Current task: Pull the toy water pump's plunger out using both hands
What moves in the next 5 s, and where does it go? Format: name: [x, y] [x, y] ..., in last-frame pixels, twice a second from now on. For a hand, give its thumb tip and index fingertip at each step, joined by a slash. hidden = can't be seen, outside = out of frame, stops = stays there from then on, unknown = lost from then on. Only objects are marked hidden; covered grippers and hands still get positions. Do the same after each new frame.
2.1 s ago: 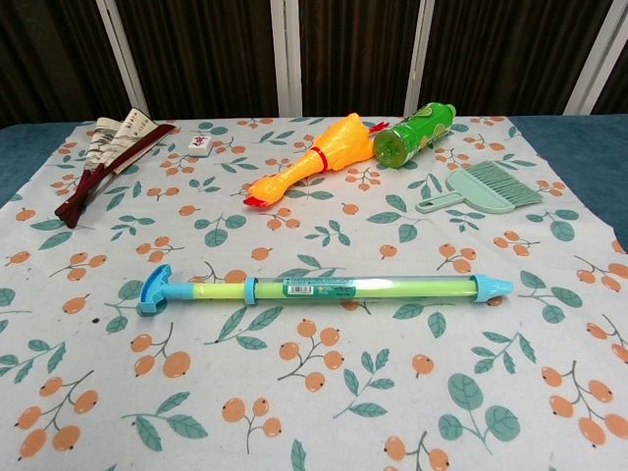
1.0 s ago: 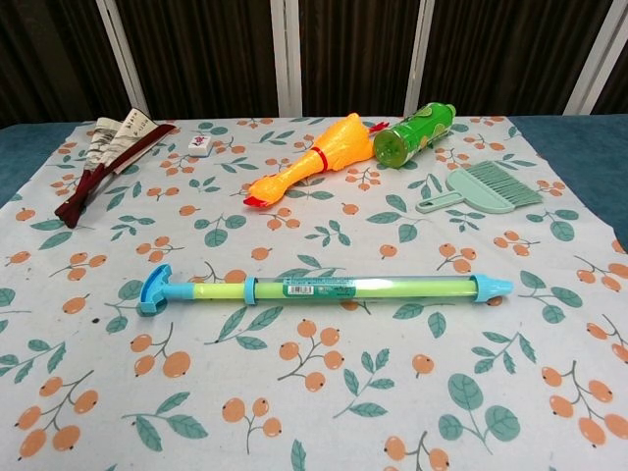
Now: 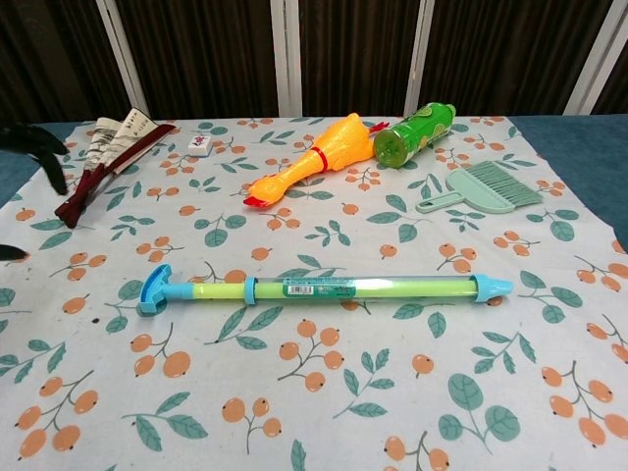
green and blue toy water pump: [325, 288] [325, 288] [325, 288] [325, 288] [323, 291] [332, 286] [333, 281] [335, 282] [332, 285] [334, 290] [337, 290]
left robot hand: [27, 255]/[64, 192] [156, 267]/[172, 234] [180, 286]/[190, 258] [184, 304]/[193, 278] [185, 305]/[190, 283] [191, 289]/[195, 269] [191, 278]/[197, 256] [192, 281]/[198, 260] [189, 285]/[194, 263] [190, 290]/[195, 268] [193, 289]/[198, 267]
right robot hand: outside outside outside outside outside outside outside [556, 281]/[519, 198] [521, 311]/[495, 257] [518, 321]/[499, 281] [504, 327]/[489, 290]

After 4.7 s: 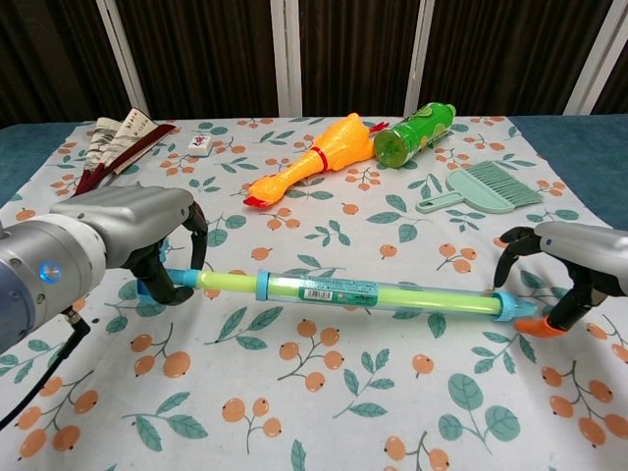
green and blue toy water pump: [336, 291] [339, 289] [335, 292] [335, 289] [342, 269] [345, 252] [343, 239] [337, 229] [335, 224] [344, 239] [350, 250]
left robot hand: [191, 291]/[196, 270] [194, 287]/[199, 266] [189, 290]/[194, 269] [187, 293]/[192, 271] [185, 285]/[188, 263] [163, 269]/[166, 247] [130, 255]/[132, 234] [99, 245]/[102, 223] [82, 241]/[86, 220] [72, 260]/[100, 207] [54, 267]/[99, 173]
right robot hand: [516, 325]/[498, 286] [496, 329]/[483, 293] [492, 325]/[484, 295] [491, 313]/[487, 288] [510, 281]/[506, 257] [539, 263]/[535, 238] [568, 251]/[565, 226] [589, 243]/[587, 218] [605, 237]/[603, 213] [614, 237]/[602, 184] [622, 237]/[601, 158]

